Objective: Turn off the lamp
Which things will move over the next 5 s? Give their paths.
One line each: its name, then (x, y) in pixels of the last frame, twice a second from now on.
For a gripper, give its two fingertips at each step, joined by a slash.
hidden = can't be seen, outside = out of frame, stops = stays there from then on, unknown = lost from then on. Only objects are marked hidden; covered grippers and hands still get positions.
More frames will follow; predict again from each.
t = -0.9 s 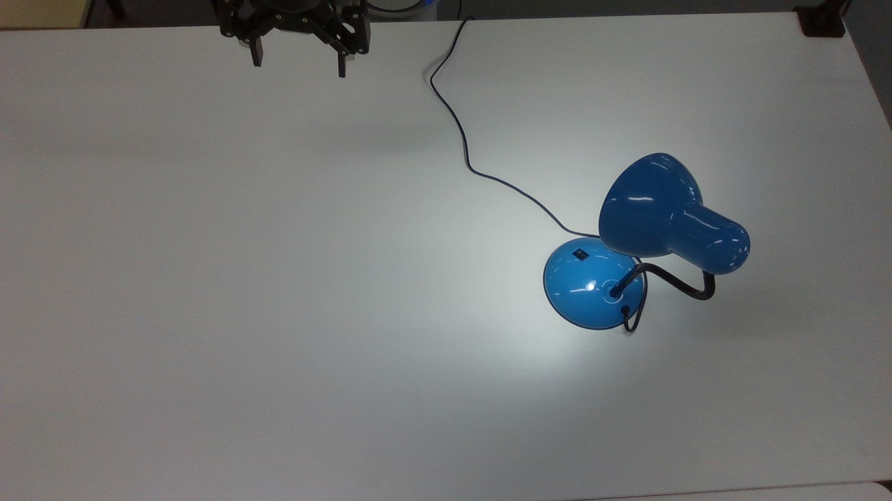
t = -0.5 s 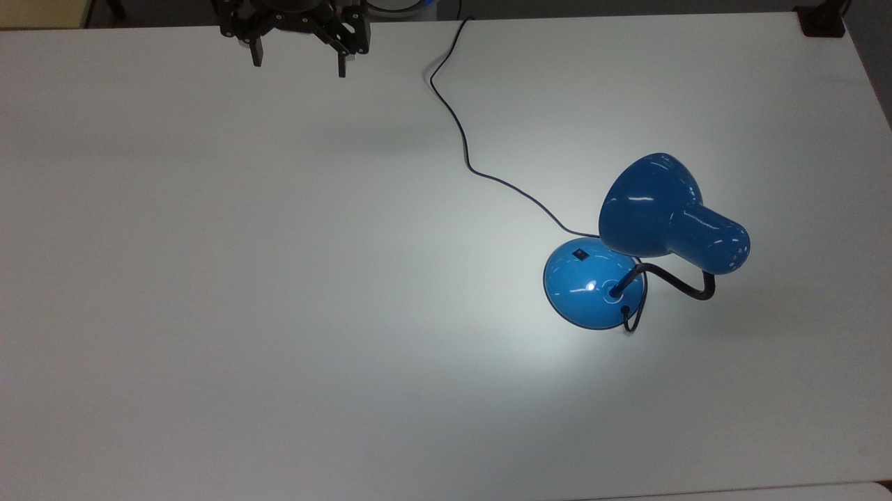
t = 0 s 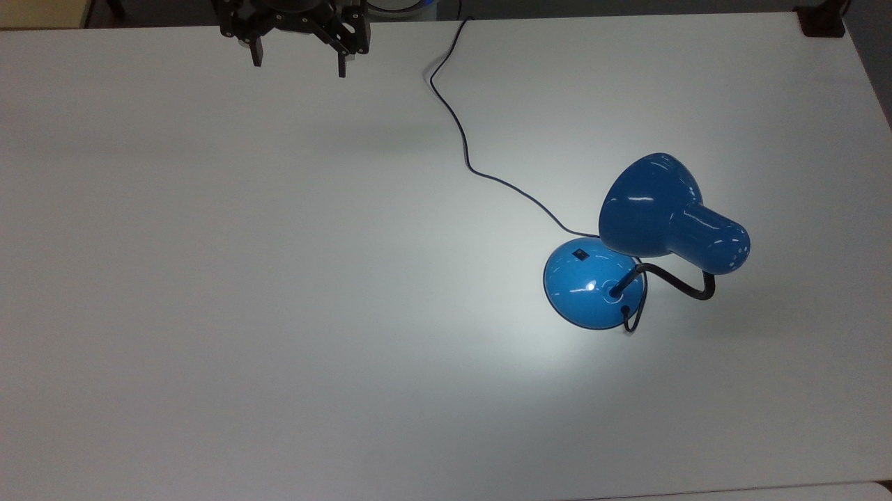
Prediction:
gripper: (262, 60)/(338, 70) (270, 65)/(332, 73) (301, 76)/(307, 77) (319, 83)/(320, 83) (406, 134)/(406, 134) (499, 194)/(500, 194) (534, 225)/(534, 225) (560, 238)/(560, 237) (568, 249)/(568, 249) (572, 249)/(573, 249) (576, 249)/(577, 249)

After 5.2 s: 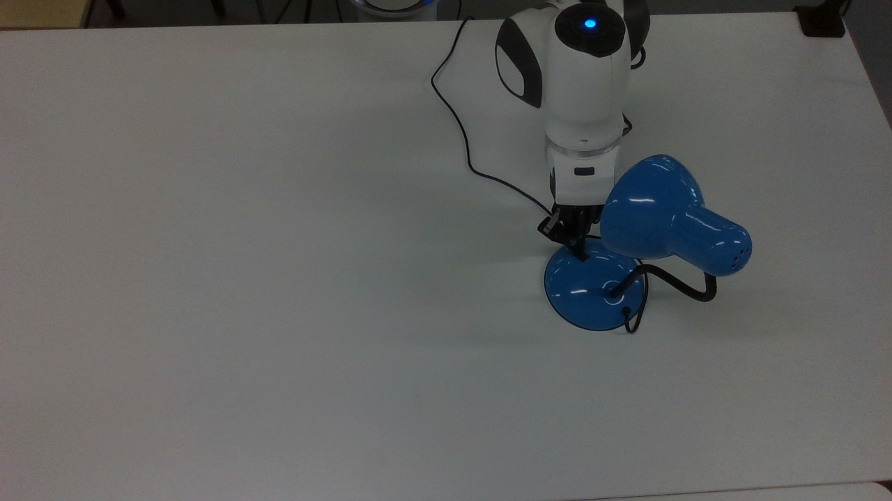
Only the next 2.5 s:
gripper: (576, 250)/(577, 250) (574, 250)/(575, 250) (496, 192)/(496, 192) (384, 96)/(385, 96) (333, 63)/(337, 64) (297, 57)/(353, 65)

